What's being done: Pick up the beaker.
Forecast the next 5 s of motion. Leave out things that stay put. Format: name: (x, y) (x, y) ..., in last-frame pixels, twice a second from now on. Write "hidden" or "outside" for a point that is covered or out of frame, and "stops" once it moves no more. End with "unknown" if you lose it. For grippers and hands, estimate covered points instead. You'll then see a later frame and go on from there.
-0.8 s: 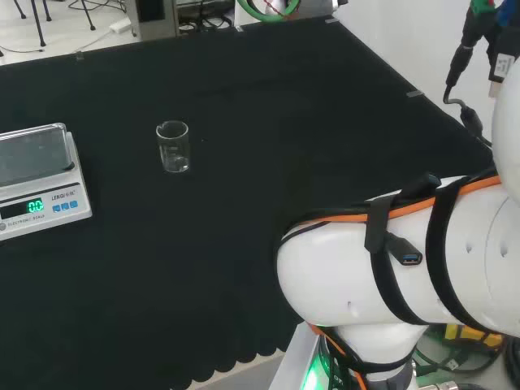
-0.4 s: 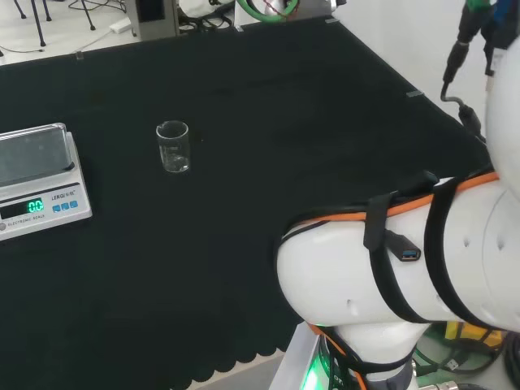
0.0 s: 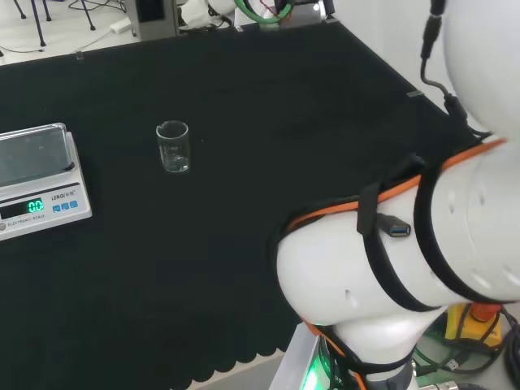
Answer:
clear glass beaker: (174, 147) (174, 147) (174, 147) (174, 147) (174, 147) (174, 147) (174, 147) (175, 149) (177, 152) (186, 150) (186, 137)
robot's hand: outside (206, 19) (185, 65) (176, 87) (178, 110) (173, 127) (174, 140) (164, 137) (167, 154) (170, 152) (171, 139)

